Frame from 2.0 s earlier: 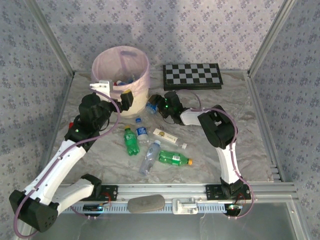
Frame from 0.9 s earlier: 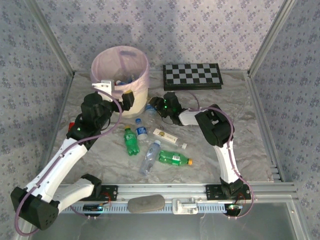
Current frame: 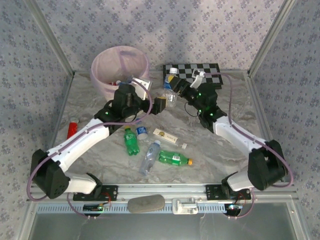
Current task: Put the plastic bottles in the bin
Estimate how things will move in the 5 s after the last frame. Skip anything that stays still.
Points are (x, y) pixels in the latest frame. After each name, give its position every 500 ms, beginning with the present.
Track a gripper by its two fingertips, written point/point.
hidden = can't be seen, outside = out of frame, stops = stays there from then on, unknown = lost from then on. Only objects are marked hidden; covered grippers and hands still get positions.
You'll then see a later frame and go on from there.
large water bottle with blue label and white cap: (170, 89) (168, 91) (170, 91) (172, 90) (174, 90) (154, 79) (133, 67) (113, 56) (116, 63) (119, 70) (121, 72)
robot's left gripper: (149, 92)/(165, 99) (159, 94)/(174, 100) (165, 95)/(177, 101) (169, 98)/(179, 105) (172, 98)/(180, 104) (168, 96)/(176, 100) (150, 82)/(160, 87) (110, 68)/(121, 68) (108, 72)/(120, 72) (105, 72)/(124, 71) (117, 77)/(136, 79)
robot's right gripper: (171, 78)/(176, 80) (168, 82)/(175, 82) (172, 81)/(179, 81) (177, 80)/(183, 81) (176, 80)/(182, 81) (179, 78)/(187, 82) (187, 82)/(198, 89) (184, 100)/(197, 106) (176, 101)/(190, 105) (168, 105)/(183, 107) (153, 119)/(168, 112)

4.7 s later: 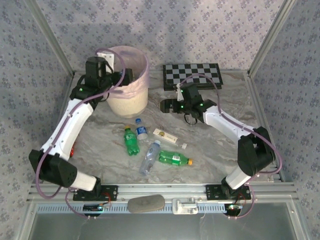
square clear bottle with cream label: (168, 138) (168, 138) (169, 138) (170, 137) (173, 131) (179, 117) (181, 104) (178, 100) (177, 99) (168, 87) (151, 65)
robot's left gripper: (110, 71)/(129, 71) (112, 83)/(131, 83) (97, 86)/(114, 81) (97, 85)/(114, 81) (107, 85)/(123, 82) (138, 91)/(154, 94) (162, 106)/(175, 110) (171, 107)/(183, 111) (174, 107)/(182, 109) (164, 97)/(172, 100) (150, 76)/(160, 80)
robot's right gripper: (162, 106)/(178, 105) (152, 128)/(166, 118) (153, 135)/(164, 124) (158, 134)/(167, 126) (161, 127)/(168, 121) (175, 98)/(183, 97) (182, 90)/(189, 92) (178, 86)/(185, 88) (176, 86)/(184, 88) (187, 82)/(196, 86) (185, 83)/(197, 88)

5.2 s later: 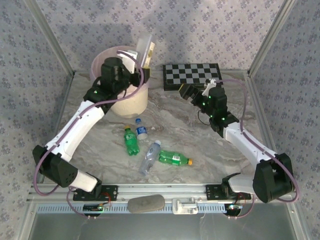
square clear bottle with cream label: (143, 56) (136, 66) (129, 77) (127, 79) stops
green bottle with yellow cap: (131, 141) (131, 141) (131, 141) (131, 141) (131, 141) (131, 141) (130, 139) (126, 135) (109, 105) (91, 75) (97, 58)
robot's left gripper: (137, 66)/(147, 69) (110, 65)/(121, 65) (109, 70)/(128, 71) (112, 73)/(132, 74) (121, 116)/(139, 115) (117, 140)/(133, 137) (120, 144)/(134, 140) (120, 143)/(130, 140) (97, 132)/(105, 126) (77, 99)/(86, 92) (96, 61)/(107, 59)
robot's right gripper: (182, 87)/(194, 93) (178, 93)/(190, 100) (178, 95)/(191, 101) (175, 96)/(188, 101) (173, 99)/(186, 104) (171, 101)/(185, 107) stops

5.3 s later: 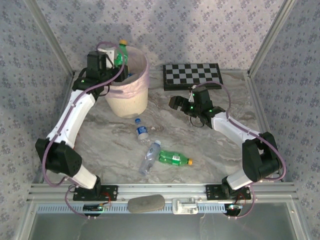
green bottle with yellow cap: (121, 59) (125, 64) (128, 69) stops
green bottle with yellow cap: (174, 158) (174, 158) (174, 158) (174, 158) (175, 160) (177, 160) (178, 132) (178, 104) (175, 100) stops
robot's left gripper: (114, 69)/(125, 69) (112, 72)/(128, 72) (121, 75)/(140, 78) (122, 86)/(141, 89) (108, 89)/(127, 88) (106, 88)/(124, 86) (122, 88)/(140, 89) (148, 104)/(163, 108) (162, 110)/(176, 113) (169, 107)/(179, 110) (170, 107)/(178, 109)
robot's right gripper: (171, 102)/(185, 108) (171, 102)/(185, 108) (160, 118)/(175, 117) (158, 157)/(171, 144) (162, 165)/(170, 151) (165, 162)/(170, 154) (167, 121)/(175, 117) (176, 91)/(183, 93) (172, 88)/(179, 89) (170, 89)/(176, 91) (169, 89)/(175, 91)

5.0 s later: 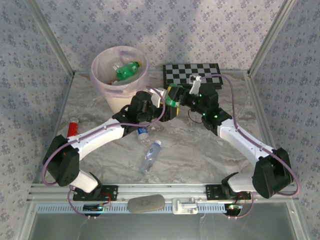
green bottle with yellow cap: (173, 100) (163, 88) (140, 65) (112, 53) (107, 60) (111, 73) stops
robot's left gripper: (170, 107)/(178, 109) (159, 101)/(167, 103) (136, 68)/(146, 70) (104, 61)/(116, 61) (99, 65)/(111, 64) (95, 65)/(114, 63) (116, 86)/(134, 87) (124, 121)/(141, 118) (128, 131)/(145, 128) (132, 136)/(147, 134) (136, 136)/(145, 135)
robot's right gripper: (169, 89)/(175, 91) (176, 84)/(185, 88) (178, 89)/(190, 94) (178, 94)/(190, 99) (178, 95)/(191, 100) (178, 96)/(191, 100) (178, 96)/(191, 100) (177, 98)/(190, 103) stops

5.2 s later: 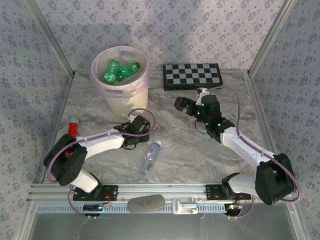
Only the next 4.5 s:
small water bottle with blue cap: hidden hidden (145, 72) (126, 50) (105, 61) (102, 70) stops
robot's left gripper: (136, 135)/(145, 135) (139, 113)/(148, 114) (144, 76)/(154, 78) (116, 48)/(128, 50) (95, 69)/(107, 69) (93, 71)/(111, 69) (119, 83)/(138, 86) (141, 122)/(158, 128) (139, 153)/(155, 160) (143, 156)/(153, 160)
robot's right gripper: (177, 99)/(190, 104) (177, 100)/(190, 104) (177, 100)/(190, 105) (179, 99)/(192, 104) (179, 100)/(192, 105) (179, 100)/(192, 105) (179, 100)/(192, 105) (179, 102)/(193, 107) (179, 106)/(192, 111) (178, 107)/(192, 113)

